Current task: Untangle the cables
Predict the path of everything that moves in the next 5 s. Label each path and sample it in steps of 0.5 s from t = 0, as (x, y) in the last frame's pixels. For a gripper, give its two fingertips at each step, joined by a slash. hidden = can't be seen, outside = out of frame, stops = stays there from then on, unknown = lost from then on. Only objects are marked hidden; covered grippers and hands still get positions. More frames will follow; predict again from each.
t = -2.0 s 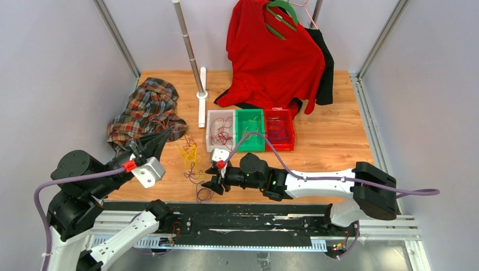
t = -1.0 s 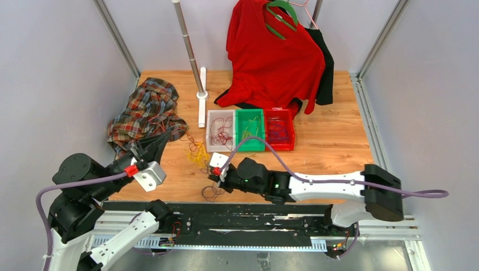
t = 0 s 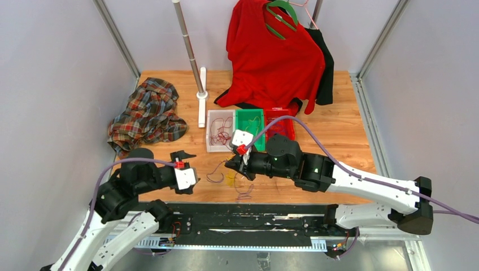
purple cable: (234, 183) (221, 185) (215, 186) (226, 178) (250, 163) (256, 148) (277, 138) (303, 129) (284, 123) (279, 124) (279, 128)
long yellow cable: (232, 177) (210, 181) (212, 184) (213, 182) (225, 164) (233, 146) (221, 158) (205, 176) (197, 171) (202, 167) (202, 166)
red cable: (238, 180) (212, 168) (210, 171) (212, 170) (213, 163) (222, 141) (209, 152) (192, 169) (193, 166) (214, 164) (217, 165)
short yellow cable: (232, 179) (208, 185) (212, 186) (213, 186) (228, 167) (242, 145) (228, 157) (209, 176) (195, 179) (203, 176) (203, 174)
robot's left gripper: (196, 157)/(201, 178) (207, 156)/(210, 170) (213, 165)/(214, 173) (210, 165)/(210, 165) (206, 160)/(206, 160) (190, 163)/(190, 163) (171, 177)/(171, 177) (162, 180)/(162, 180) (173, 160)/(173, 160) (185, 153)/(185, 153) (187, 151)/(187, 151)
robot's right gripper: (225, 165)/(225, 164) (214, 171)/(214, 170) (208, 170)/(208, 170) (218, 159)/(218, 158) (243, 144)/(244, 143) (262, 126)/(262, 125) (278, 114)/(279, 113) (302, 94)/(302, 93) (285, 84)/(286, 84) (283, 77)/(283, 76) (283, 89)/(283, 89)

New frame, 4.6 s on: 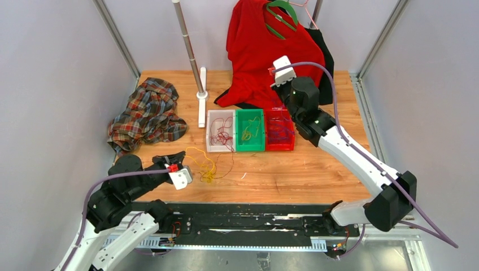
long yellow cable: (205, 168) (202, 166) (197, 165) (202, 163) (198, 165) (199, 166) (207, 166) (204, 162) (204, 157) (204, 150) (203, 138)
red cable: (219, 165) (216, 165) (212, 165) (216, 165) (216, 168) (217, 167) (224, 169) (217, 163) (209, 157) (202, 148) (205, 142)
short yellow cable: (207, 175) (202, 174) (195, 173) (202, 170) (196, 173) (197, 173) (205, 170) (204, 164) (204, 162) (208, 157) (213, 148)
robot's left gripper: (186, 153)/(186, 153) (187, 151)/(187, 151) (188, 151)/(188, 151) (189, 151)/(189, 151) (191, 150)/(191, 150) (194, 147)/(194, 147) (199, 145)/(199, 145) (199, 140)/(199, 140) (198, 139)/(198, 139) (194, 134)/(194, 134) (182, 116)/(182, 116)
robot's right gripper: (284, 79)/(284, 78) (283, 95)/(283, 95) (287, 106)/(287, 106) (281, 118)/(283, 117) (274, 112)/(284, 108) (273, 115)/(285, 112) (228, 135)/(241, 123) (202, 156)/(210, 141) (203, 147)/(208, 140) (207, 150)/(213, 143) (217, 158)/(223, 152)

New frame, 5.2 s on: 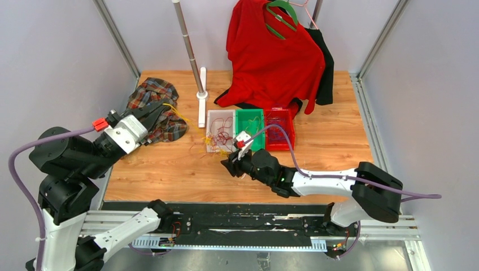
long yellow cable: (201, 133) (167, 109) (144, 116) (197, 146) (191, 164) (208, 153) (197, 159) (206, 162) (209, 154) (177, 109) (166, 98)
red cable: (208, 141) (173, 127) (143, 131) (201, 166) (181, 181) (208, 170) (195, 179) (202, 187) (216, 184) (223, 189) (231, 197)
short yellow cable: (213, 145) (173, 125) (144, 129) (206, 156) (192, 176) (212, 160) (198, 166) (208, 176) (215, 173) (224, 185) (230, 190)
robot's left gripper: (170, 98)/(170, 98) (130, 64)/(130, 64) (129, 68)/(129, 68) (176, 117)/(176, 117) (189, 128)/(189, 128) (188, 132)/(188, 132) (192, 139)/(192, 139) (189, 131)/(189, 131) (185, 114)/(185, 114) (149, 82)/(149, 82) (130, 48)/(130, 48)
robot's right gripper: (221, 161)/(227, 156) (237, 165)/(238, 165) (230, 158)/(241, 149) (202, 138)/(214, 120) (191, 149)/(200, 129) (189, 134)/(200, 118) (187, 130)/(200, 117) (198, 146)/(208, 137) (210, 154)/(219, 148) (222, 166)/(235, 158) (228, 167)/(242, 158)

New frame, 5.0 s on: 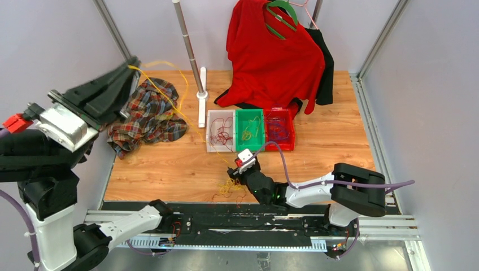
long yellow cable: (174, 101) (91, 62) (130, 100) (179, 104) (229, 108) (241, 111) (243, 112) (246, 114) (248, 121) (249, 127) (251, 132)
red cable: (231, 195) (233, 218) (239, 212) (242, 211) stops
short yellow cable: (231, 188) (225, 212) (232, 211) stops
robot's left gripper: (138, 57)/(138, 57) outside (112, 29)/(112, 29) (209, 83)/(209, 83) (237, 75)/(237, 75) (239, 71)/(239, 71) (247, 73)/(247, 73) (245, 67)/(245, 67) (253, 70)/(253, 70) (249, 92)/(249, 92) (251, 114)/(251, 114)
robot's right gripper: (228, 167)/(241, 157) (226, 174)/(240, 162) (228, 167)/(243, 156) (249, 133)/(267, 126) (257, 125)/(275, 119) (257, 123)/(273, 119) (265, 118)/(282, 116) (265, 119)/(281, 117) (268, 123)/(284, 120) (278, 121)/(295, 121) (282, 123)/(298, 123)

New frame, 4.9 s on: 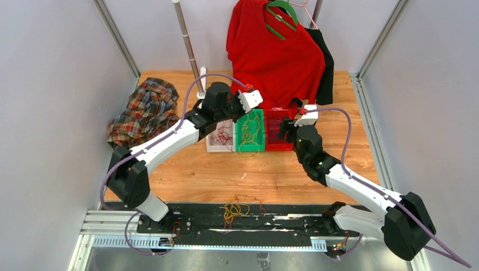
red cable: (245, 209) (245, 209) (245, 209) (245, 209) (245, 209) (245, 209) (245, 209) (246, 204) (246, 186) (244, 174) (245, 179)
short yellow cable: (234, 211) (234, 211) (234, 211) (234, 211) (234, 211) (234, 211) (234, 211) (235, 205) (238, 185) (236, 168) (234, 173)
robot's left gripper: (250, 106)/(250, 106) (252, 119)/(252, 119) (249, 123)/(250, 125) (240, 109)/(248, 124) (207, 105)/(218, 124) (199, 107)/(212, 123) (198, 102)/(210, 118) (197, 99)/(209, 116) (199, 109)/(209, 126) (216, 144)/(220, 161) (220, 151)/(222, 168)
robot's right gripper: (282, 122)/(298, 122) (285, 123)/(300, 123) (282, 119)/(296, 118) (277, 124)/(294, 120) (238, 180)/(246, 164) (230, 197)/(232, 189) (234, 191)/(240, 180) (236, 197)/(238, 195) (242, 164)/(242, 164) (237, 155)/(237, 154) (236, 155)/(236, 154)

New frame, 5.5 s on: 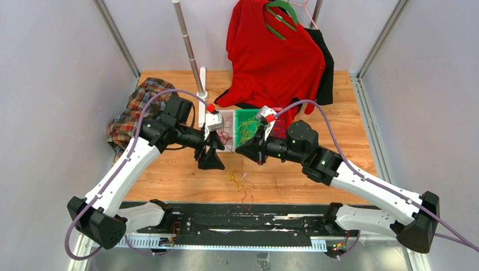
red cable: (245, 184) (233, 167) (232, 159) (231, 150) (226, 143) (219, 135) (201, 112) (170, 84) (164, 72) (190, 85) (214, 107)
short yellow cable: (237, 178) (228, 174) (227, 166) (226, 159) (231, 160) (236, 166) (234, 176) (228, 179) (220, 181) (216, 182) (216, 183)
robot's left gripper: (224, 150)/(225, 167) (233, 145)/(235, 160) (239, 147)/(239, 147) (237, 132)/(237, 132) (238, 129)/(238, 129) (234, 127)/(234, 127) (219, 105)/(219, 105) (193, 62)/(193, 62) (160, 26)/(160, 26) (220, 75)/(220, 75) (231, 70)/(231, 70)
robot's right gripper: (236, 149)/(236, 149) (231, 131)/(231, 131) (231, 123)/(232, 121) (241, 143)/(248, 128) (210, 150)/(216, 131) (212, 151)/(215, 144) (223, 166)/(228, 160) (229, 174)/(234, 169) (235, 177)/(240, 173) (238, 159)/(246, 154) (252, 144)/(260, 141)

